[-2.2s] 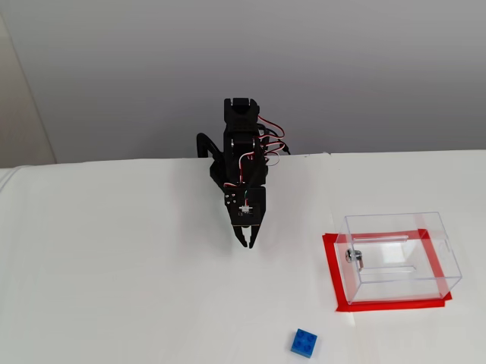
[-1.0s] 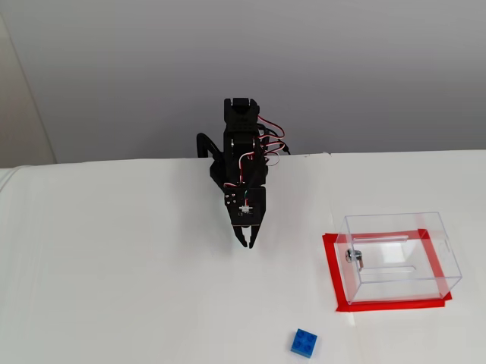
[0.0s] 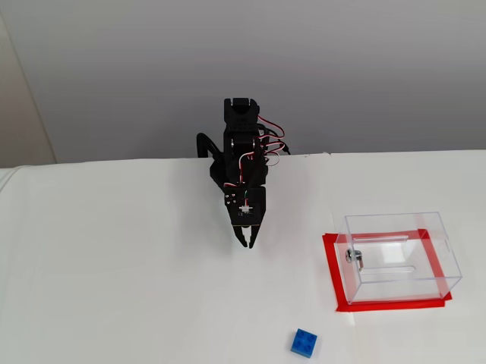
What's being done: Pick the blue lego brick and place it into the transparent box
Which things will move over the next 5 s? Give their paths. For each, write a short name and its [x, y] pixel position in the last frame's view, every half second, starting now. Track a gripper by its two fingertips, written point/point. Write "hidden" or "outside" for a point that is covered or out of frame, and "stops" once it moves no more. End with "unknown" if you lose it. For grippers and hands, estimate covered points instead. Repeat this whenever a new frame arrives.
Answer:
gripper: [248, 246]/[248, 246] [248, 246]/[248, 246] [248, 246]/[248, 246] [248, 246]/[248, 246] [248, 246]/[248, 246] [248, 246]/[248, 246] [255, 246]/[255, 246] [260, 241]/[260, 241] [264, 237]/[264, 237] [276, 250]/[276, 250] [296, 271]/[296, 271]

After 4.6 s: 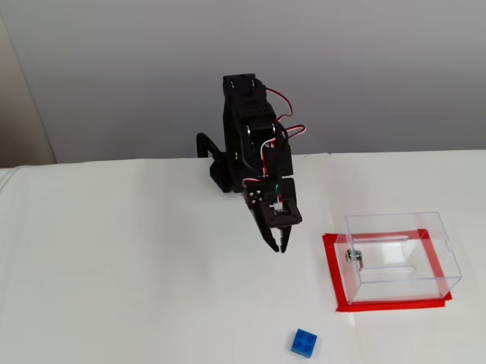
gripper: [278, 255]/[278, 255] [302, 277]/[302, 277] [309, 300]/[309, 300] [299, 309]/[296, 309] [300, 324]/[285, 322] [308, 331]/[280, 327] [315, 338]/[287, 332] [318, 343]/[291, 337] [317, 346]/[291, 339] [316, 348]/[291, 340] [315, 349]/[298, 343]

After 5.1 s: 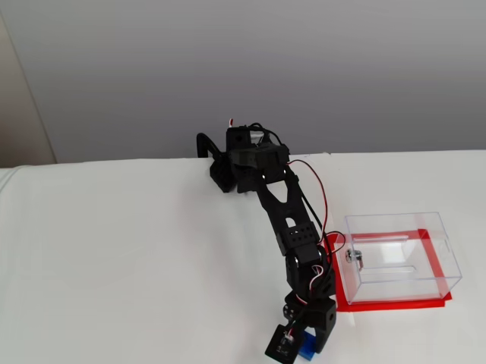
blue lego brick: [305, 345] [305, 345] [305, 345] [305, 345] [305, 345] [312, 348] [332, 331] [371, 281] [428, 243] [435, 233] [428, 230]
gripper: [315, 349]/[299, 343] [314, 347]/[297, 339] [313, 345]/[296, 338] [315, 346]/[296, 341] [315, 346]/[300, 341] [319, 350]/[304, 347] [344, 340]/[326, 342] [378, 289]/[360, 295] [436, 244]/[423, 255] [456, 231]/[446, 243] [434, 230]/[425, 240]

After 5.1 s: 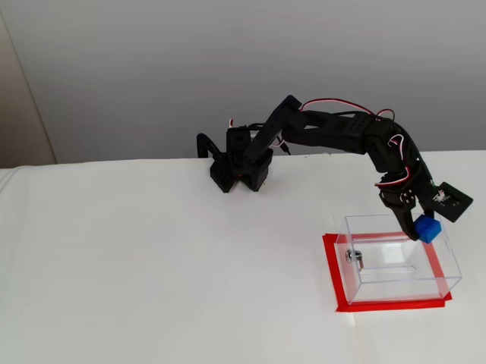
blue lego brick: [427, 229] [419, 246] [412, 263] [423, 273] stops
gripper: [430, 227]/[422, 237] [427, 224]/[419, 234] [427, 224]/[411, 244] [427, 224]/[411, 244] [424, 229]/[418, 237] [404, 237]/[404, 237] [334, 232]/[334, 232] [279, 220]/[279, 220] [262, 227]/[262, 227] [251, 244]/[251, 244] [245, 248]/[245, 248]

